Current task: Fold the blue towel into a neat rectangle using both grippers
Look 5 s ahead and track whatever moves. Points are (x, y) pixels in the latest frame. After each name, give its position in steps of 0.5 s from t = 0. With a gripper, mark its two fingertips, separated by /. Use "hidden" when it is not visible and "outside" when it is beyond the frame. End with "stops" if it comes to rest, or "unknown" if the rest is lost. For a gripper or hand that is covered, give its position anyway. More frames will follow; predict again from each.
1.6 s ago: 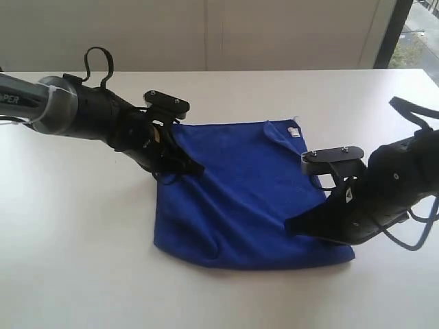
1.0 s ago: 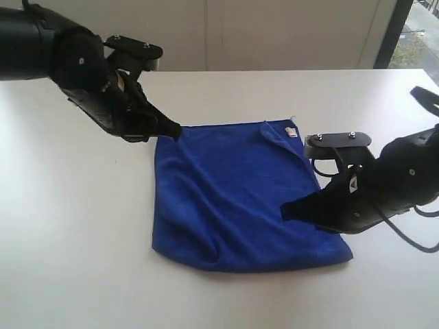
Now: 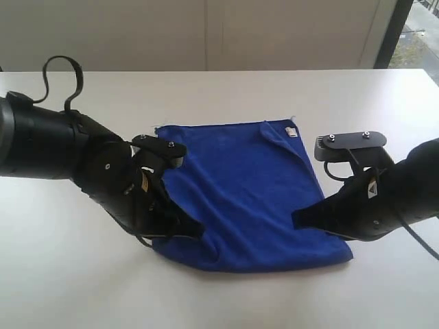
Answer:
robot's left gripper: (166, 231)/(168, 232) (156, 228)/(184, 235) (159, 230)/(181, 235) (163, 234)/(180, 239) (167, 243)/(174, 245) (168, 234)/(171, 235) (159, 233)/(171, 236) (155, 235)/(185, 244) (157, 239)/(182, 246) (157, 244)/(182, 250) (155, 248)/(179, 254)

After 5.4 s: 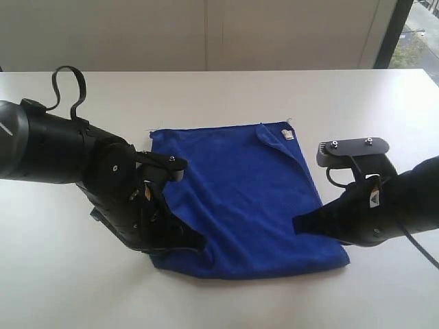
robot's left gripper: (166, 252)/(169, 253) (165, 243)/(169, 243) (168, 237)/(172, 238) (157, 230)/(191, 236) (157, 240)/(191, 247) (177, 248)/(181, 249) (170, 261)/(174, 262) (158, 265)/(173, 269) (150, 241)/(189, 254) (164, 232)/(192, 240) (153, 257)/(176, 265)

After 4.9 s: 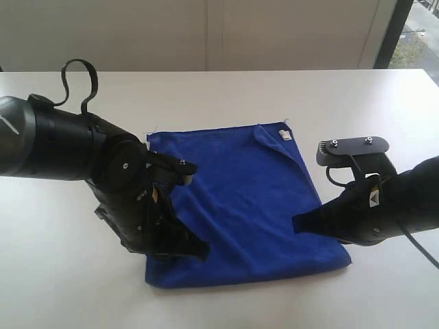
robot's left gripper: (156, 254)/(180, 262) (140, 270)/(163, 279) (161, 230)/(184, 238) (143, 265)/(166, 274) (140, 260)/(163, 271) (158, 251)/(180, 260) (153, 264)/(175, 273) (172, 230)/(195, 238) (136, 185)/(149, 187) (146, 162)/(163, 163) (154, 185)/(172, 186)
robot's right gripper: (326, 230)/(326, 230) (326, 230)/(326, 230) (326, 229)/(326, 229) (326, 229)/(326, 229) (326, 229)/(326, 229) (325, 244)/(325, 244) (325, 252)/(325, 252) (328, 228)/(328, 228) (306, 172)/(306, 172) (275, 131)/(286, 129) (246, 137)/(264, 134)

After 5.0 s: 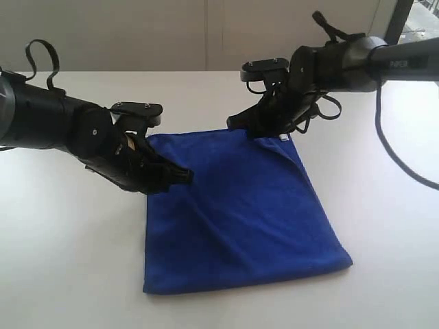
blue towel: (236, 212) (236, 212) (236, 212) (236, 212) (236, 212) (236, 212) (237, 211) (238, 209) (244, 203) stops
robot's left gripper: (154, 185)/(172, 186) (155, 185)/(173, 186) (154, 187)/(172, 188) (153, 165)/(170, 167) (153, 149)/(166, 149) (162, 148)/(171, 148) (162, 153)/(171, 152) (163, 171)/(173, 170) (160, 182)/(169, 182) (168, 183)/(177, 183) (167, 186)/(176, 186)
robot's right gripper: (246, 137)/(264, 134) (249, 140)/(271, 135) (281, 129)/(304, 121) (287, 112)/(305, 106) (282, 139)/(282, 139) (307, 176)/(308, 176) (288, 152)/(288, 152) (278, 154)/(278, 154) (283, 151)/(283, 151) (286, 148)/(286, 148) (279, 138)/(280, 138)

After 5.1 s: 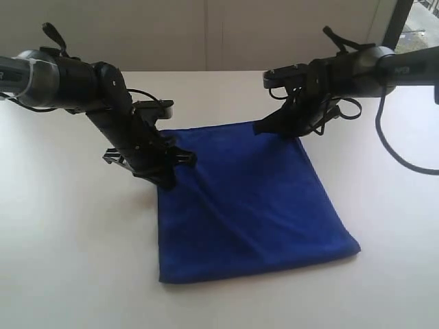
blue towel: (247, 203) (248, 202) (248, 202) (248, 202) (248, 202) (248, 202) (246, 204) (235, 209) (230, 210) stops
robot's left gripper: (167, 187)/(176, 187) (167, 187)/(176, 187) (164, 153)/(173, 154) (171, 172)/(173, 172) (183, 236)/(186, 237) (174, 262)/(176, 263) (162, 266)/(164, 267) (138, 268)/(140, 270) (140, 254)/(142, 256) (140, 211)/(142, 213) (131, 238)/(131, 241)
robot's right gripper: (283, 137)/(283, 137) (292, 135)/(292, 135) (311, 118)/(311, 118) (333, 185)/(333, 185) (335, 212)/(335, 212) (334, 229)/(334, 229) (342, 251)/(342, 251) (333, 267)/(333, 267) (328, 252)/(328, 252) (340, 212)/(340, 212) (325, 221)/(326, 220)

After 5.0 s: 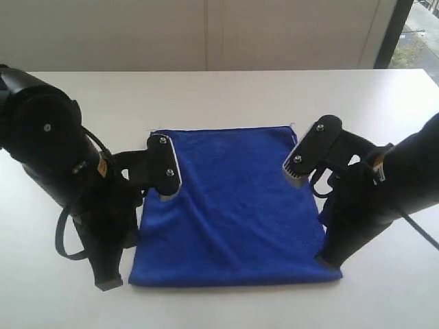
blue towel: (230, 210) (230, 210) (230, 210) (230, 210) (230, 211) (226, 209) (221, 197) (219, 186) (219, 176) (215, 167) (215, 161)
robot's left gripper: (131, 238)/(131, 241) (139, 250)/(139, 256) (142, 239)/(148, 281) (140, 251)/(142, 293) (139, 266)/(139, 298) (126, 280)/(126, 286) (129, 245)/(129, 251) (134, 180)/(136, 186) (135, 145)/(138, 150) (141, 129)/(144, 134) (145, 123)/(148, 127)
robot's right gripper: (325, 221)/(326, 220) (330, 280)/(339, 240) (325, 289)/(330, 244) (322, 299)/(327, 255) (322, 292)/(325, 263) (327, 265)/(327, 264) (314, 218)/(315, 217) (307, 183)/(307, 182) (304, 147)/(305, 146) (289, 131)/(289, 131) (280, 126)/(280, 125)

